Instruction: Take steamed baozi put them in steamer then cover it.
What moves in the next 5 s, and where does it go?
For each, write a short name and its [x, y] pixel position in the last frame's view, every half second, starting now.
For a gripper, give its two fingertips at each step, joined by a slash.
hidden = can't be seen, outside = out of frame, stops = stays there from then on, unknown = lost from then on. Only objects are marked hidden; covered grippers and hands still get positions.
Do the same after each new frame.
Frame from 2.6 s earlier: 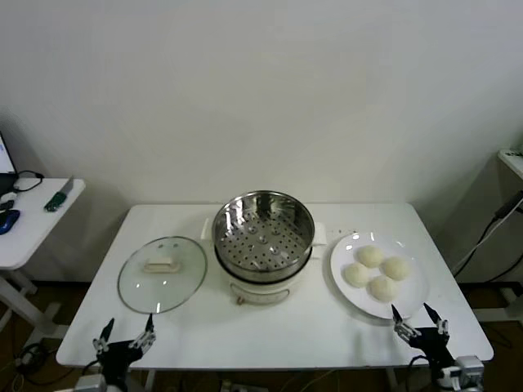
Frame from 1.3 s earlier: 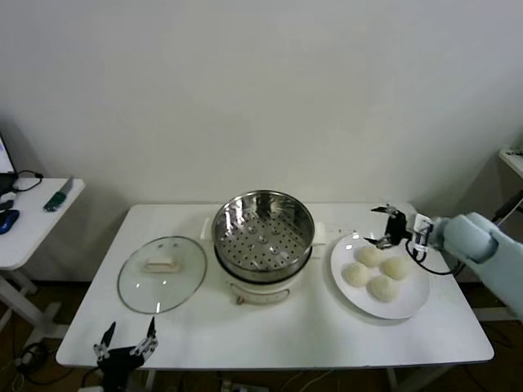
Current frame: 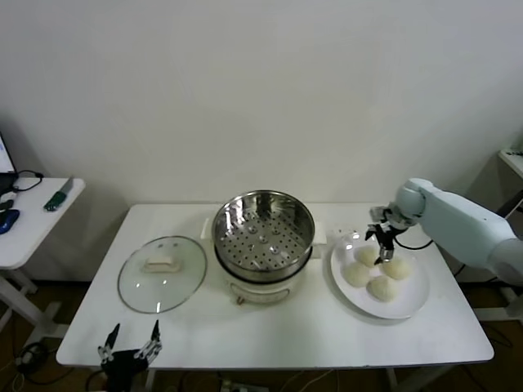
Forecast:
white baozi: [368, 256] [367, 256] [368, 250] [364, 233] [326, 197] [280, 200] [272, 207] [265, 215] [262, 218] stops
robot's right gripper: [369, 240]/[377, 265] [372, 242]/[379, 265] [371, 244]/[377, 265] [367, 224]/[375, 244] [316, 182]/[333, 201] [265, 196]/[289, 207] [257, 210]/[280, 217] [256, 212]/[279, 219] [254, 210]/[281, 219] [281, 189]/[306, 204] [348, 205]/[364, 231]

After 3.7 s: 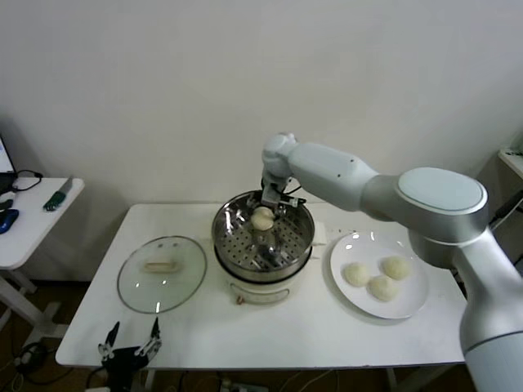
white baozi: [356, 274] [356, 274] [356, 274] [356, 274] [356, 274] [356, 274] [356, 271] [355, 255] [355, 239] [311, 215] [267, 214]
robot's left gripper: [117, 321]/[155, 316] [119, 321]/[157, 316] [120, 321]/[158, 316] [119, 318]/[157, 313] [116, 315]/[154, 311] [117, 318]/[155, 314] [116, 319]/[154, 314] [116, 318]/[154, 313] [117, 315]/[155, 311] [118, 312]/[156, 307] [115, 309]/[154, 305]
robot's right gripper: [253, 213]/[278, 221] [259, 204]/[286, 215] [308, 186]/[330, 207] [364, 223]/[377, 250] [369, 248]/[376, 276] [359, 258]/[365, 284] [357, 262]/[362, 287] [355, 259]/[360, 283] [352, 228]/[360, 251] [309, 189]/[318, 214] [261, 207]/[270, 232]

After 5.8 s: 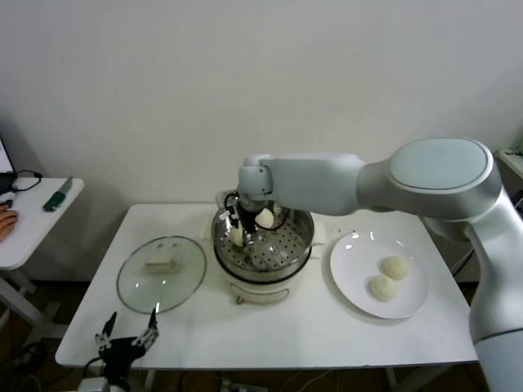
white baozi: [382, 288] [382, 288] [382, 288] [382, 288] [382, 288] [381, 288] [380, 288] [379, 287] [369, 257] [356, 220] [314, 227]
robot's right gripper: [240, 223]/[248, 246] [238, 222]/[247, 248] [268, 204]/[278, 231] [340, 215]/[350, 243] [381, 248]/[392, 277] [384, 268]/[394, 297] [380, 274]/[390, 303] [382, 276]/[391, 301] [378, 269]/[387, 292] [353, 212]/[367, 233] [289, 191]/[312, 208]

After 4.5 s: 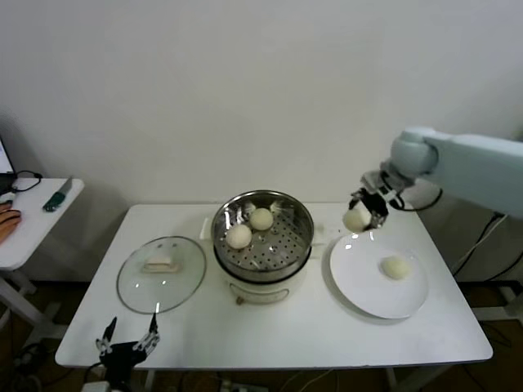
white baozi: [356, 220] [314, 227] [272, 235] [265, 253] [261, 256] stops
robot's right gripper: [353, 212]/[367, 233] [289, 191]/[312, 208] [263, 231]/[289, 240] [255, 255]/[280, 263] [248, 252]/[278, 262] [273, 211]/[301, 228] [353, 201]/[370, 227] [390, 227]/[403, 253] [396, 245]/[408, 271] [395, 254]/[406, 279] [396, 256]/[405, 278]

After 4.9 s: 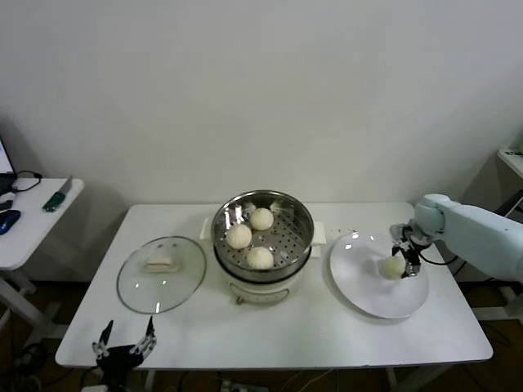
white baozi: [393, 267] [386, 247] [379, 227] [334, 194] [293, 209] [288, 228] [285, 238] stops
robot's left gripper: [111, 319]/[150, 314] [112, 319]/[151, 315] [109, 317]/[148, 312] [107, 310]/[146, 306] [105, 310]/[144, 305] [105, 309]/[144, 304] [104, 309]/[144, 304] [105, 309]/[144, 304] [104, 308]/[144, 302] [106, 304]/[145, 299] [101, 297]/[141, 296]
robot's right gripper: [397, 256]/[406, 279] [393, 253]/[401, 274] [380, 219]/[389, 241] [337, 183]/[347, 208] [294, 196]/[306, 220] [289, 217]/[300, 240] [286, 226]/[298, 248] [284, 220]/[297, 246] [276, 196]/[280, 225] [304, 151]/[289, 176] [364, 165]/[338, 180]

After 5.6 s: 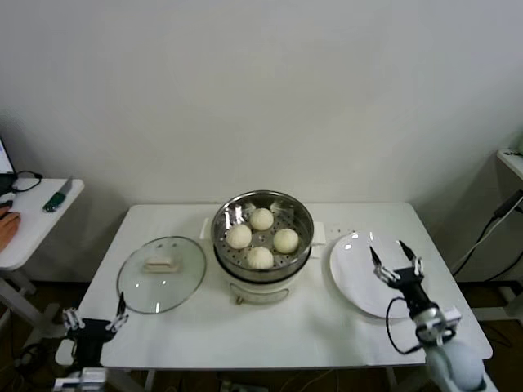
glass lid: [162, 274] [162, 274] [162, 274] [162, 274] [162, 274] [161, 274] [160, 273] [156, 257] [147, 237] [159, 226] [188, 219]
robot's left gripper: [83, 287]/[124, 291] [91, 273]/[121, 286] [119, 264]/[136, 280] [137, 255]/[151, 271] [147, 246]/[159, 262] [151, 249]/[157, 258] [154, 254]/[155, 256] [150, 238]/[151, 240] [132, 217]/[133, 218] [138, 200]/[139, 202] [171, 196]/[172, 198]
robot's right gripper: [400, 240]/[371, 245] [404, 291]/[373, 293] [412, 308]/[379, 309] [417, 315]/[384, 314] [421, 318]/[387, 317] [420, 318]/[386, 317] [417, 320]/[383, 319] [421, 315]/[387, 314] [426, 312]/[391, 311] [423, 308]/[389, 307] [422, 301]/[387, 302]

